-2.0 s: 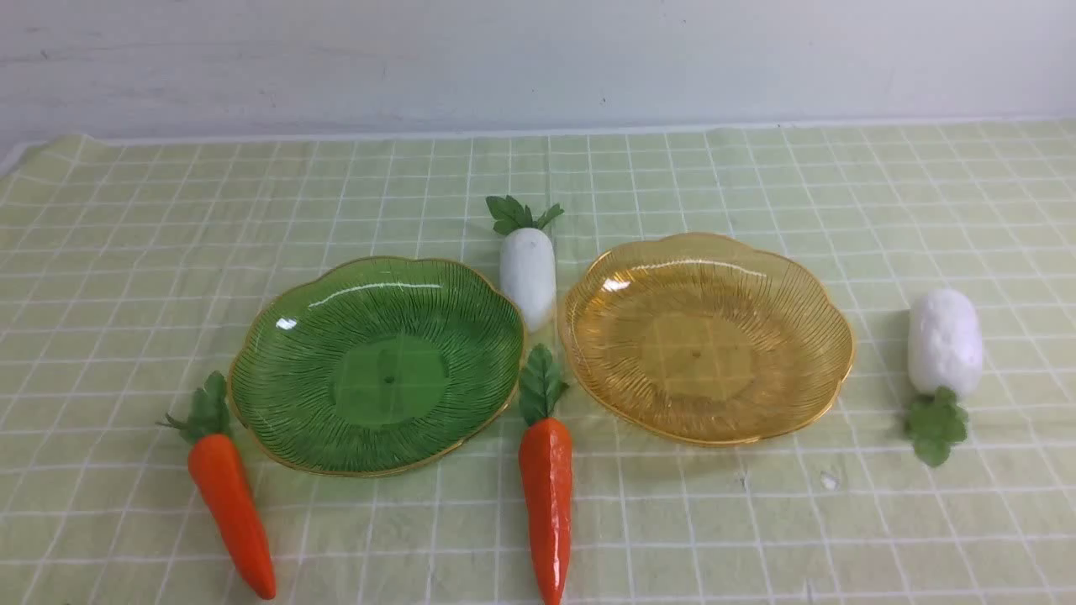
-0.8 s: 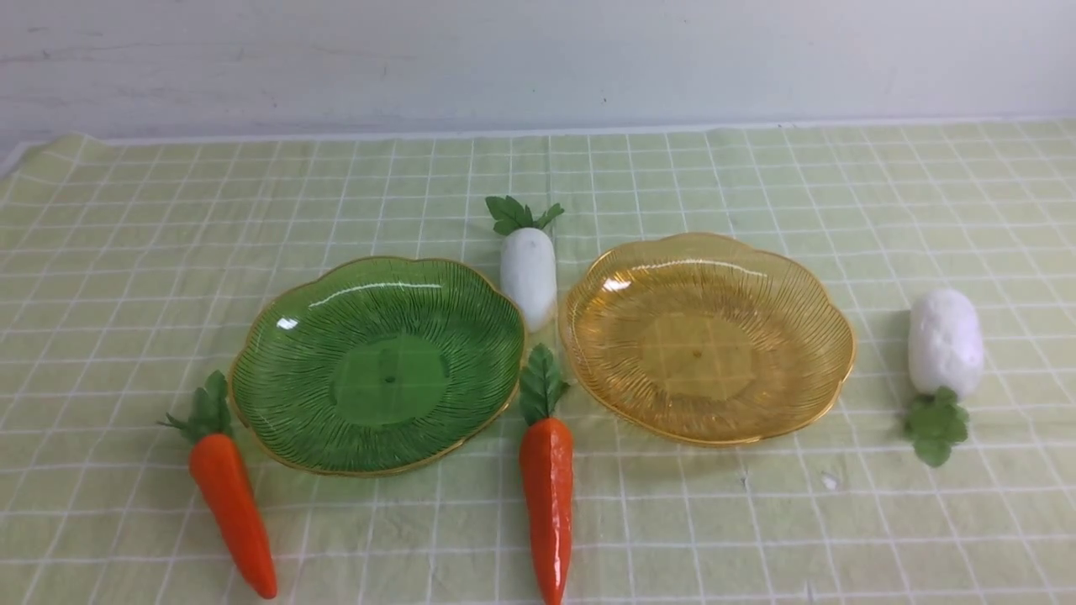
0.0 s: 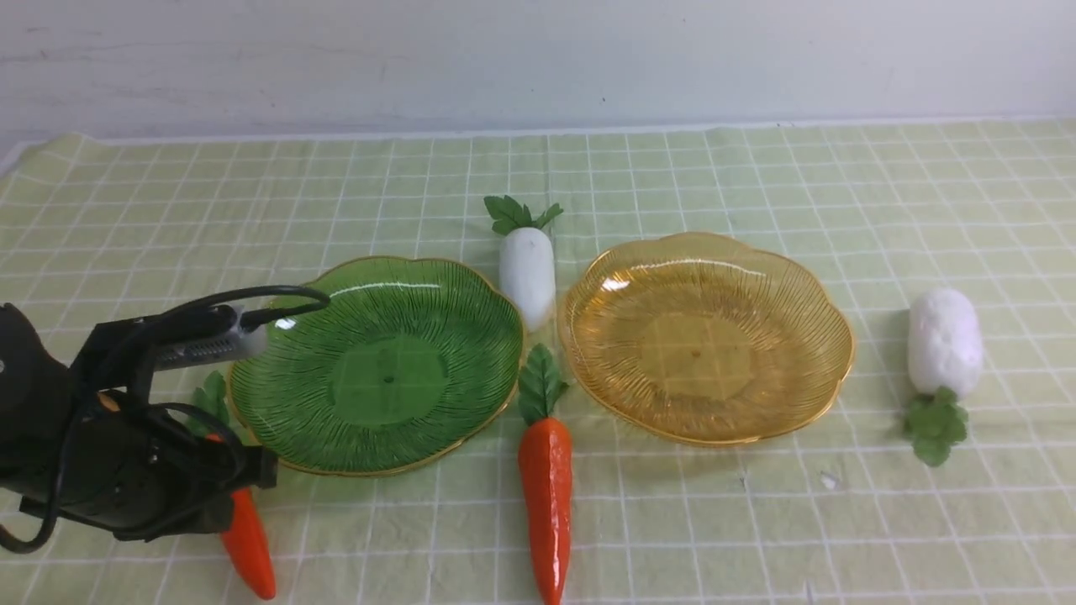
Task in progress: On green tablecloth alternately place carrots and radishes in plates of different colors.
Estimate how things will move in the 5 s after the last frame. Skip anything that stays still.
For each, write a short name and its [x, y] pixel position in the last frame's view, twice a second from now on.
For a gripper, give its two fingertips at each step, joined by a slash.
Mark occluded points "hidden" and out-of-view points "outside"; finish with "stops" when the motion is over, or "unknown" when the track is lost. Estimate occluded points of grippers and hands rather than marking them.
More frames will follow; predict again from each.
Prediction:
orange carrot: [225, 489] [230, 489] [273, 405] [336, 279] [361, 353] [366, 368] stops
orange carrot: [545, 476] [545, 476] [545, 476] [545, 476] [545, 476] [542, 482] [539, 489] [471, 371] [433, 351] [426, 356] [425, 356]
white radish: [943, 370] [943, 370] [943, 370] [943, 370] [943, 370] [932, 337] [918, 297] [803, 305] [724, 338] [681, 328] [675, 325]
robot's left gripper: [213, 517]/[224, 516] [211, 558]/[265, 548] [203, 401]/[234, 396] [323, 348]/[356, 350] [387, 391]/[451, 396] [524, 513]/[549, 519] [531, 522]/[564, 528] [499, 407]/[532, 411] [395, 327]/[434, 328] [433, 183]/[500, 181] [511, 231]/[560, 235]
robot's right gripper: outside [1056, 450]/[1056, 450] [1056, 427]/[1056, 427] outside [991, 299]/[1045, 306] [922, 325]/[997, 341] [892, 331]/[947, 346] [743, 268]/[788, 279] [709, 293]/[766, 306] [742, 205]/[800, 213] [767, 247]/[820, 249]

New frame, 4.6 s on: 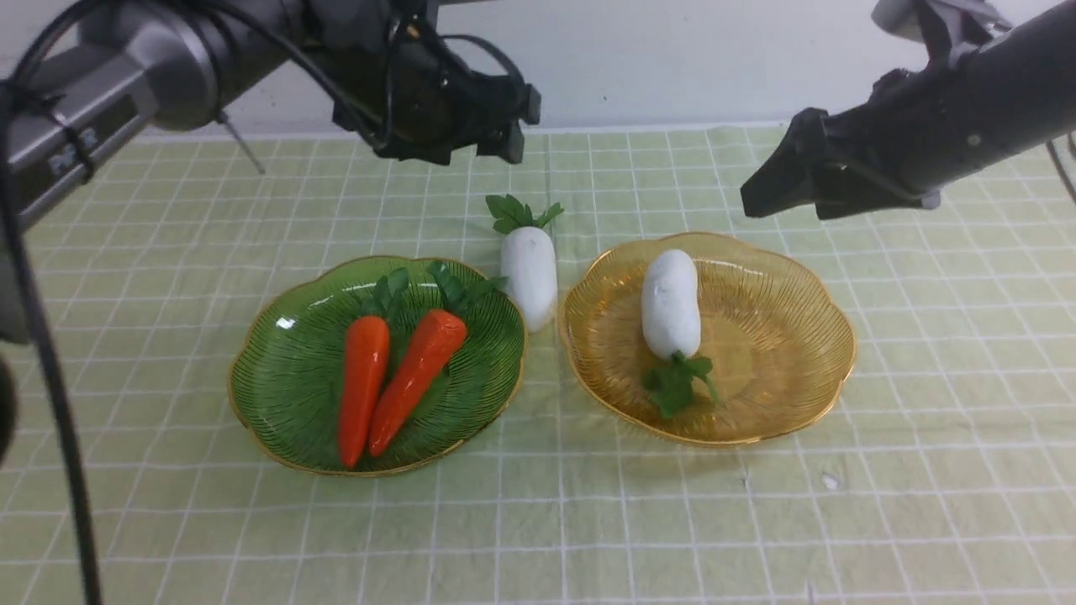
white radish: [526, 264] [529, 264] [551, 251] [651, 186] [711, 233] [738, 332] [741, 337] stops
robot's left gripper: [461, 150]/[522, 149] [509, 240]/[557, 245] [523, 242]/[565, 244] [581, 83]/[630, 81] [742, 234]/[791, 251] [726, 239]/[794, 258] outside [314, 246]/[314, 246] [32, 477]/[32, 477] outside [5, 486]/[5, 486]
robot's right gripper: [752, 200]/[808, 206] [766, 248]/[820, 251] [767, 254]/[820, 256] [775, 241]/[828, 247] [1070, 136]/outside outside outside outside outside stops

